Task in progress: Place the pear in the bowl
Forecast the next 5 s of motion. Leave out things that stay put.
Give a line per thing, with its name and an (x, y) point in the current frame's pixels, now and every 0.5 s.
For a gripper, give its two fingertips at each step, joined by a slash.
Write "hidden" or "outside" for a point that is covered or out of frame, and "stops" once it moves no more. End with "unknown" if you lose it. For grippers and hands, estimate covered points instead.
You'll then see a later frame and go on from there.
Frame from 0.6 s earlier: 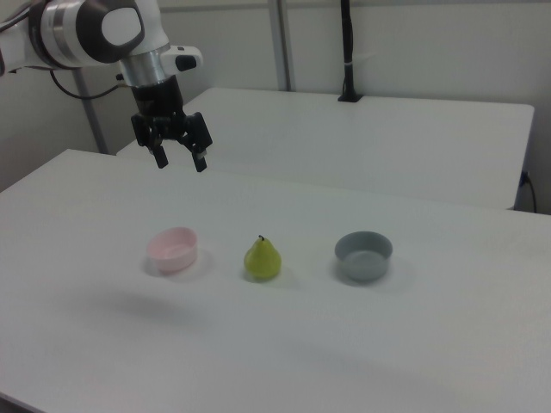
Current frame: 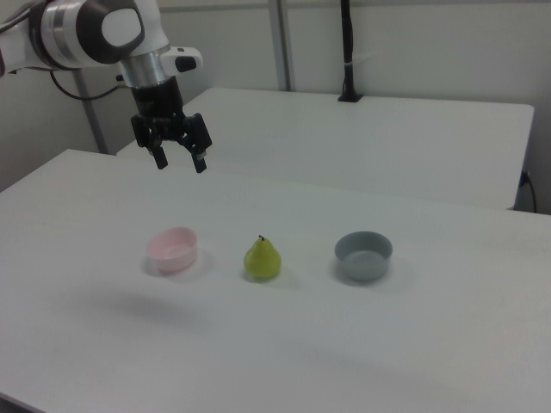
green pear: (263, 260) (263, 260) (263, 260) (263, 260) (263, 260) (263, 260) (263, 260) (262, 251) (258, 235) (247, 208) (225, 193)
gripper: (201, 171)/(166, 168) (205, 172)/(170, 169) (239, 186)/(203, 182) (265, 222)/(230, 218) (276, 246)/(241, 242) (277, 260)/(243, 255) (276, 262)/(246, 258) (275, 262)/(247, 258) (271, 236)/(242, 234) (265, 196)/(234, 194) (227, 190)/(198, 190)

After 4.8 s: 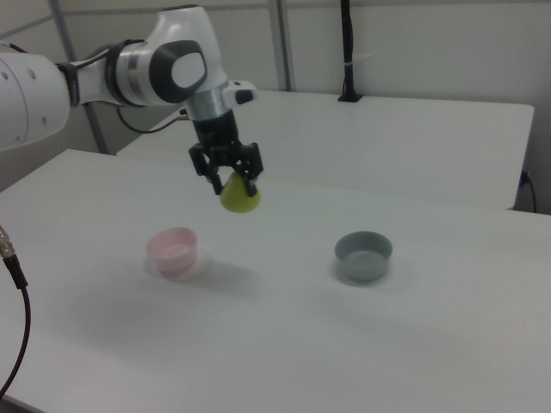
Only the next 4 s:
green pear: (240, 193) (205, 193) (170, 193) (160, 208) (167, 227) (171, 235) (175, 243) stops
gripper: (252, 195)/(222, 194) (189, 188)/(161, 188) (169, 189)/(140, 190) (171, 213)/(143, 214) (179, 228)/(151, 229) (181, 237)/(153, 238) (183, 234)/(151, 235) (186, 229)/(153, 229) (197, 193)/(165, 193)

